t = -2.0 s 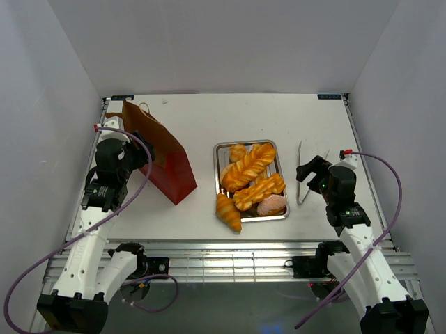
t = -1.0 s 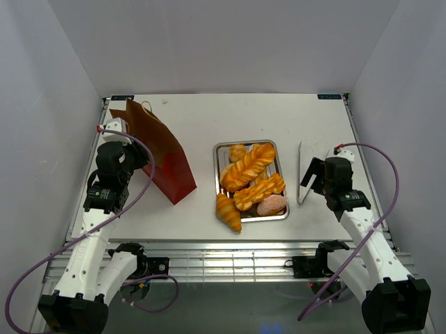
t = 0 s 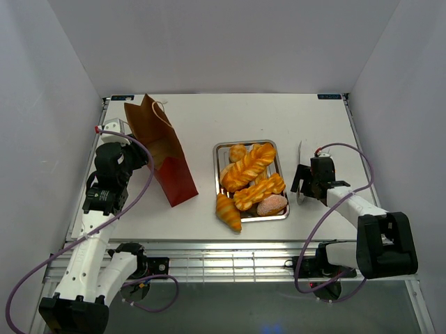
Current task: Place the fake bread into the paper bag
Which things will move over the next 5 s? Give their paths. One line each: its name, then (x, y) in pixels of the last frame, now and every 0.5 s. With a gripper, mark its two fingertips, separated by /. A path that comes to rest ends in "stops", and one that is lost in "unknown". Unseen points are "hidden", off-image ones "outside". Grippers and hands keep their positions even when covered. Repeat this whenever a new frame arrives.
metal tongs: (307, 173) (307, 173) (308, 173) (309, 172) (310, 171) (312, 167) (307, 165) (294, 167) (287, 173) (284, 171) (285, 157)
large twisted loaf: (248, 167) (248, 167) (248, 167) (248, 167) (248, 167) (248, 167) (248, 167) (248, 167) (248, 167) (247, 165) (245, 151)
robot's right gripper: (295, 187)/(315, 192) (295, 181)/(316, 187) (297, 178)/(317, 184) (300, 179)/(315, 183) (304, 176)/(317, 179) (306, 170)/(319, 173) (299, 169)/(313, 172) (288, 172)/(299, 175) (281, 178)/(290, 181) (280, 178)/(286, 180) (283, 162)/(288, 163)

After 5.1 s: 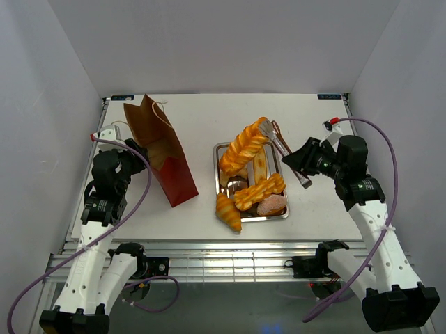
red paper bag: (162, 150) (162, 150) (162, 150) (162, 150) (163, 151) (167, 153) (168, 153) stops
metal tongs: (285, 153) (288, 133) (262, 123) (228, 123) (204, 122) (199, 122) (193, 125) (191, 123) (210, 123) (242, 147) (255, 179)
large twisted loaf: (245, 147) (239, 122) (209, 119) (180, 122) (165, 121) (164, 119) (161, 124) (173, 134) (177, 138) stops
robot's right gripper: (283, 158)/(288, 159) (287, 140)/(292, 139) (268, 134)/(273, 132) (222, 136)/(227, 132) (208, 132)/(215, 128) (199, 138)/(206, 133) (195, 138)/(204, 131) (190, 138)/(203, 128) (206, 138)/(220, 131) (239, 155)/(252, 151) (255, 189)/(267, 186)

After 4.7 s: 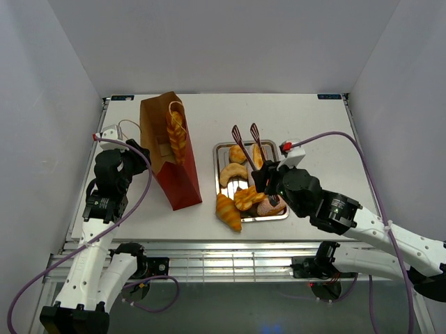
metal tongs: (257, 161) (254, 195) (253, 216) (249, 220) (253, 218) (255, 210) (251, 195) (235, 172) (213, 146) (181, 141) (180, 137)
narrow braided bread: (259, 192) (259, 192) (259, 192) (259, 192) (259, 191) (255, 185) (245, 167) (224, 136) (197, 105) (153, 106) (148, 109)
robot's right gripper: (252, 172)/(265, 169) (250, 202)/(262, 198) (248, 223)/(260, 216) (250, 228)/(262, 222) (252, 228)/(260, 225) (254, 222)/(261, 219) (254, 209)/(261, 206) (238, 187)/(245, 183) (219, 162)/(225, 157) (186, 156)/(191, 150) (186, 149)/(190, 144)

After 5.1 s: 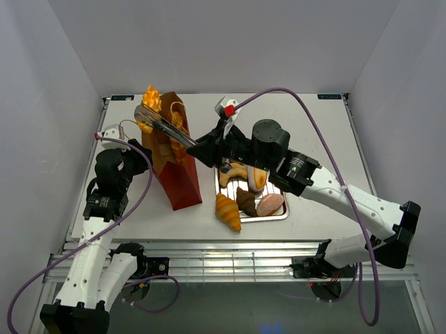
metal tongs: (180, 136) (182, 135) (183, 134) (205, 134) (251, 156) (268, 178) (267, 182) (266, 184) (267, 183) (271, 173) (269, 178)
narrow braided bread: (148, 109) (160, 134) (174, 162) (178, 172) stops
robot's right gripper: (186, 149)/(190, 144) (186, 151)/(191, 145) (187, 151)/(193, 142) (209, 144)/(216, 138) (253, 167)/(262, 165) (263, 184)/(275, 184) (262, 190)/(275, 189) (261, 192)/(275, 191) (262, 192)/(271, 192) (267, 177)/(275, 177) (264, 185)/(277, 185)

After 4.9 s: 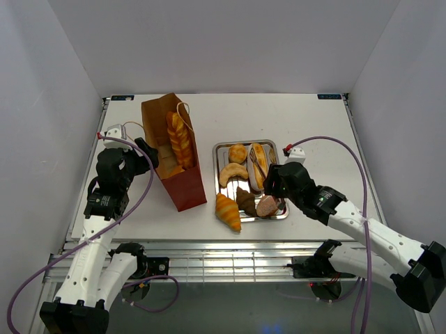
metal tongs: (270, 177) (266, 185) (265, 185) (270, 175) (268, 175) (265, 184) (265, 185) (266, 169) (254, 148) (225, 138) (195, 142)
white and golden baguette: (257, 167) (257, 167) (257, 167) (257, 167) (257, 167) (257, 167) (257, 166) (256, 147) (239, 121) (201, 111) (166, 116)
robot's right gripper: (264, 183)/(277, 183) (260, 191)/(274, 190) (260, 190)/(270, 190) (265, 180)/(274, 180) (262, 180)/(275, 179) (260, 191)/(275, 190) (260, 190)/(270, 190) (266, 179)/(276, 179) (253, 155)/(263, 153) (224, 147)/(233, 143) (196, 153)/(204, 147)

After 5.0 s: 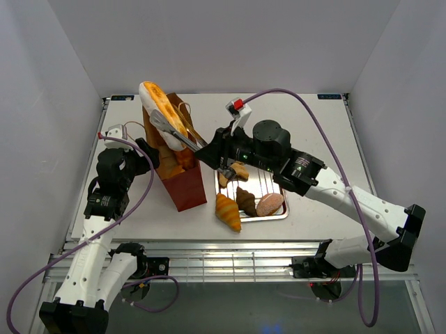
metal tongs: (192, 142) (194, 146) (194, 141) (205, 143) (227, 173) (249, 203) (249, 213) (246, 219) (244, 223) stops
white and golden baguette: (164, 116) (168, 121) (180, 166) stops
robot's right gripper: (195, 153)/(203, 148) (195, 156)/(205, 151) (193, 156)/(204, 150) (208, 151)/(218, 145) (242, 175)/(252, 171) (250, 213)/(260, 209) (248, 232)/(259, 225) (246, 231)/(258, 223) (244, 233)/(256, 225) (244, 236)/(256, 227) (245, 234)/(254, 228)

